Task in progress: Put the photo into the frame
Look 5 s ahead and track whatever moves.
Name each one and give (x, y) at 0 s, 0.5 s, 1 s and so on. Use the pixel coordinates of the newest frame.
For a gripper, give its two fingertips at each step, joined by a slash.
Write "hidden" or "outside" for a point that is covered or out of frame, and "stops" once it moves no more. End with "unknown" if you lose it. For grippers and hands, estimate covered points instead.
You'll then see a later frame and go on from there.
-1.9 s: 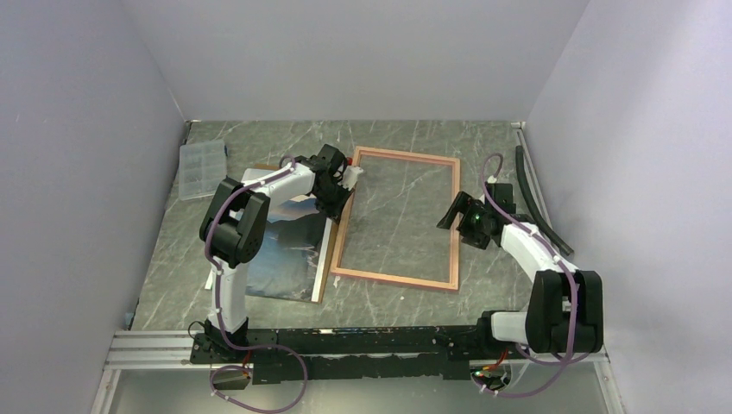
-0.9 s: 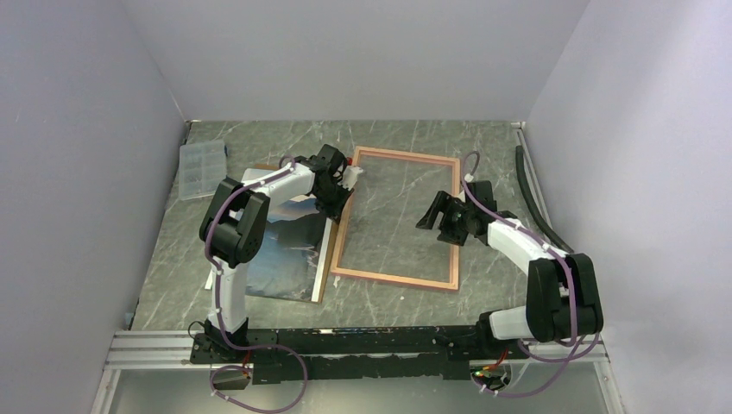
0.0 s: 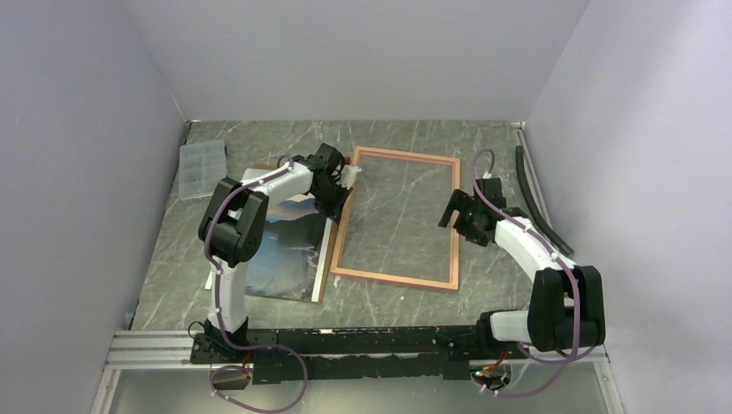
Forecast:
wooden picture frame: (399, 217) (399, 217) (389, 214) (377, 187) (372, 182) (366, 179) (374, 178) stops
clear plastic sheet: (399, 217) (399, 217) (389, 214) (377, 187) (372, 182) (366, 179) stops
coastal landscape photo: (277, 234) (277, 234) (266, 225) (263, 221) (263, 221) (267, 221) stops
brown backing board: (282, 231) (282, 231) (271, 222) (268, 218) (268, 217) (271, 218) stops
robot's left gripper: (339, 222)/(339, 222) (339, 222)/(339, 222) (332, 219)/(332, 219) (323, 211)/(323, 211) (327, 212)/(327, 212) (332, 215)/(332, 215) (344, 229)/(344, 229) (330, 213)/(331, 213) (335, 171)/(345, 180) (350, 197)/(364, 215) (352, 189)/(370, 211)
robot's right gripper: (441, 224)/(467, 237) (433, 235)/(458, 249) (424, 233)/(445, 248) (417, 190)/(423, 196) (408, 185)/(408, 188) (395, 166)/(387, 168) (377, 168)/(372, 177) (377, 168)/(376, 177) (376, 170)/(376, 179) (375, 165)/(375, 173) (373, 165)/(374, 173)

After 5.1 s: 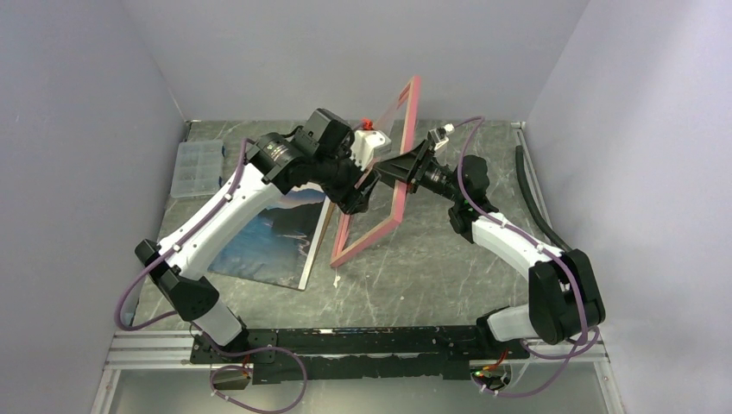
wooden picture frame: (376, 180) (380, 182) (389, 194) (388, 206) (389, 211) (394, 214) stops
clear plastic sheet: (367, 178) (369, 180) (369, 177) (366, 172) (361, 163) (359, 163) (358, 163) (343, 154) (333, 155) (329, 164) (328, 179)
robot's left gripper: (351, 190)/(366, 207) (351, 192)/(351, 192) (350, 177)/(350, 177) (348, 162)/(348, 162) (328, 146)/(328, 146) (323, 147)/(323, 147) (323, 146)/(323, 146) (302, 129)/(302, 129) (285, 126)/(285, 126) (292, 140)/(292, 140) (290, 178)/(290, 178)
robot's right gripper: (373, 165)/(374, 173) (381, 172)/(382, 180) (409, 211)/(414, 216) (417, 235)/(422, 238) (424, 247)/(430, 250) (439, 247)/(445, 249) (439, 247)/(458, 252) (365, 219)/(392, 219) (320, 235)/(344, 230) (328, 245)/(352, 236) (369, 204)/(389, 169)

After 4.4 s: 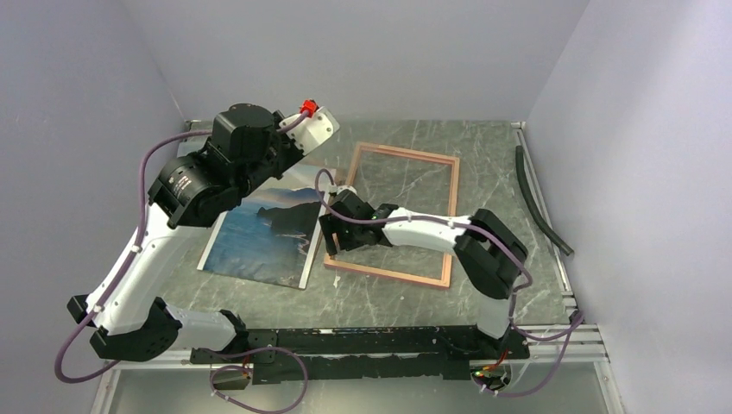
clear plastic sheet: (329, 162) (328, 177) (327, 192) (326, 198) (328, 190) (374, 187) (393, 174) (398, 177) (392, 207) (394, 204) (395, 198)
robot's left gripper: (291, 137)/(291, 137) (292, 175)/(292, 175) (288, 191)/(288, 191) (289, 193)/(289, 193) (290, 154)/(298, 197) (272, 86)/(304, 124) (253, 106)/(285, 125) (286, 171)/(304, 177) (307, 192)/(316, 194) (321, 205)/(326, 207) (326, 209)/(332, 211)
robot's right gripper: (329, 248)/(352, 241) (367, 203)/(389, 172) (350, 223)/(357, 189) (335, 218)/(338, 201) (336, 191)/(336, 190) (372, 133)/(372, 133) (411, 143)/(411, 143) (427, 146)/(427, 146) (436, 190)/(436, 190) (440, 185)/(440, 185) (441, 171)/(441, 171)

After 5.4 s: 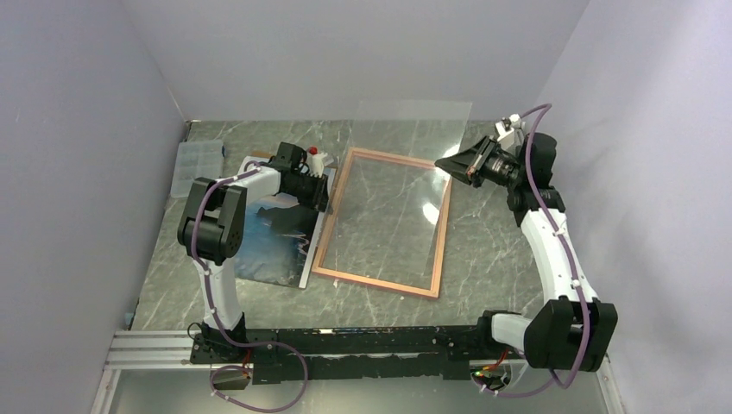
clear plastic sheet: (396, 186) (391, 209) (389, 207) (387, 208) (386, 208) (384, 205) (382, 203) (381, 204) (379, 205) (383, 214) (383, 211)
robot's right gripper: (437, 162)/(437, 162) (428, 187)/(428, 187) (426, 184)/(426, 184) (424, 187)/(424, 187) (425, 187)/(425, 187) (423, 185)/(423, 185) (415, 179)/(415, 179) (411, 180)/(411, 180) (415, 184)/(415, 184) (416, 188)/(416, 188) (413, 178)/(413, 178)

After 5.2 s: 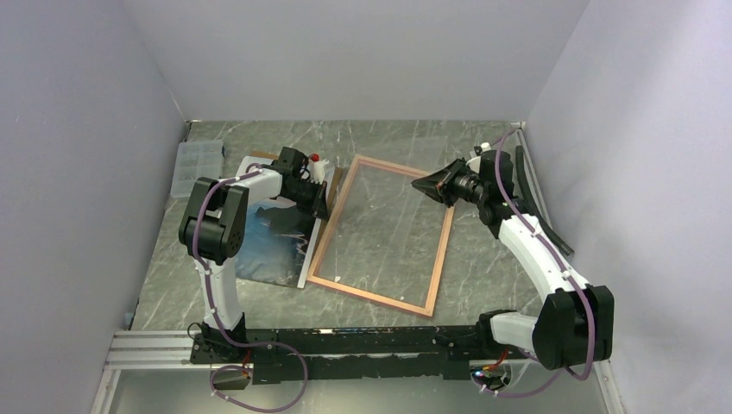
wooden picture frame: (384, 233) (384, 233) (384, 233) (384, 233) (384, 233) (384, 238) (383, 243) (382, 248) stops
clear plastic sheet: (383, 210) (384, 212) (383, 219) (384, 221) (383, 217) (379, 215) (375, 216) (371, 217) (365, 217) (371, 227) (376, 236)
robot's right gripper: (414, 182)/(414, 182) (417, 184)/(417, 184) (418, 194)/(418, 194) (421, 194)/(421, 194) (419, 190)/(419, 190) (410, 187)/(410, 187) (402, 187)/(402, 187) (395, 188)/(395, 189) (387, 186)/(387, 186) (406, 199)/(406, 199) (418, 211)/(418, 211)

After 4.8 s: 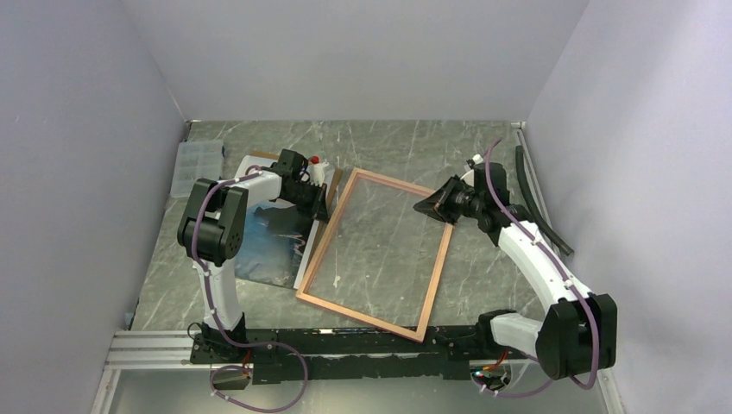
clear plastic sheet: (376, 234) (376, 238) (376, 241) (375, 238) (375, 235) (377, 242) (377, 248) (378, 251) stops
robot's right gripper: (415, 207)/(415, 207) (421, 223)/(421, 223) (419, 228)/(419, 228) (413, 213)/(413, 213) (411, 209)/(411, 209) (416, 219)/(416, 219) (422, 227)/(422, 227) (421, 230)/(421, 230) (421, 234)/(424, 237) (421, 230)/(433, 240) (423, 232)/(438, 243)

